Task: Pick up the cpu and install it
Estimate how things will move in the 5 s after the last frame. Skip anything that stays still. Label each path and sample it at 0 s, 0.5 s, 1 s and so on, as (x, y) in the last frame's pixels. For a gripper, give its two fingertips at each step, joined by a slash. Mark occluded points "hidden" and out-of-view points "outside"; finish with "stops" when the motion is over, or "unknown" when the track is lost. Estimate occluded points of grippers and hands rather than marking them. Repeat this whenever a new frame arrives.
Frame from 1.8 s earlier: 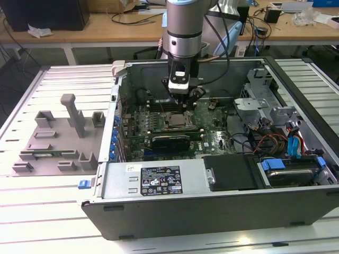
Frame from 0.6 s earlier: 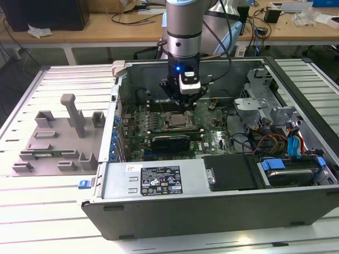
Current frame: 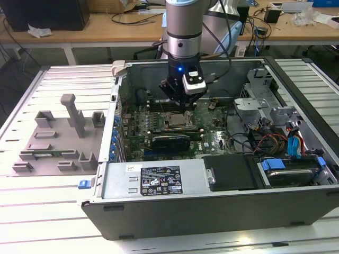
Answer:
thin metal CPU socket lever: (188, 119) (188, 119) (188, 119) (188, 119) (188, 119) (188, 119) (188, 119) (188, 119) (188, 119) (186, 119) (180, 121)
gripper: (183, 112)/(183, 112) (183, 112)/(183, 112) (183, 112)/(183, 112) (183, 112)/(183, 112) (182, 113)/(182, 113) (179, 114)/(179, 114) (178, 115)/(177, 115) (176, 115)/(176, 115) (173, 116)/(173, 116) (169, 118)/(169, 118) (169, 120)/(168, 120)

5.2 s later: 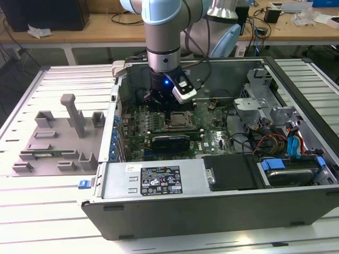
gripper: (168, 120)/(168, 120) (169, 120)/(169, 120) (170, 120)/(170, 120) (171, 120)/(171, 120) (171, 118)/(171, 118) (171, 114)/(171, 114) (171, 112)/(171, 112) (172, 112)/(172, 112) (177, 112)/(177, 112) (179, 111)/(179, 111) (179, 110)/(179, 110)

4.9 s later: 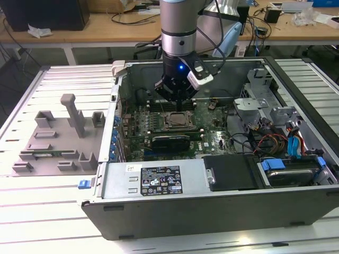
gripper: (179, 110)/(179, 110) (180, 110)/(180, 110) (180, 110)/(180, 110) (180, 110)/(180, 110) (180, 109)/(180, 109) (180, 109)/(180, 109) (178, 109)/(178, 109) (176, 109)/(175, 109) (172, 109)/(171, 109) (169, 110)/(168, 110) (165, 110)/(164, 110)

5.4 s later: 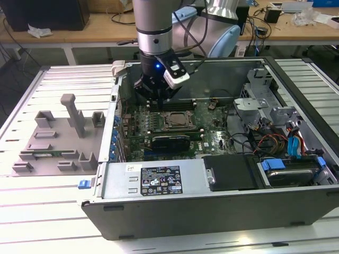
thin metal CPU socket lever: (162, 106) (162, 106) (162, 106) (162, 106) (162, 106) (162, 106) (162, 106) (164, 106) (167, 106) (171, 107) (174, 107)
gripper: (161, 110)/(161, 110) (158, 110)/(158, 110) (156, 108)/(156, 108) (156, 106)/(156, 106) (155, 103)/(155, 103) (155, 102)/(155, 102) (157, 102)/(156, 102) (161, 102)/(161, 102) (166, 102)/(166, 102) stops

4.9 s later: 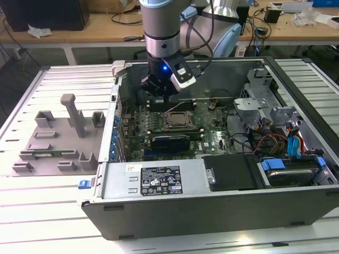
gripper: (167, 103)/(167, 103) (168, 105)/(168, 105) (169, 107)/(168, 107) (171, 107)/(171, 107) (174, 106)/(173, 106) (175, 107)/(175, 107) (175, 107)/(175, 107) (177, 106)/(176, 106) (177, 107)/(177, 107) (179, 107)/(179, 107) (180, 107)/(180, 107)

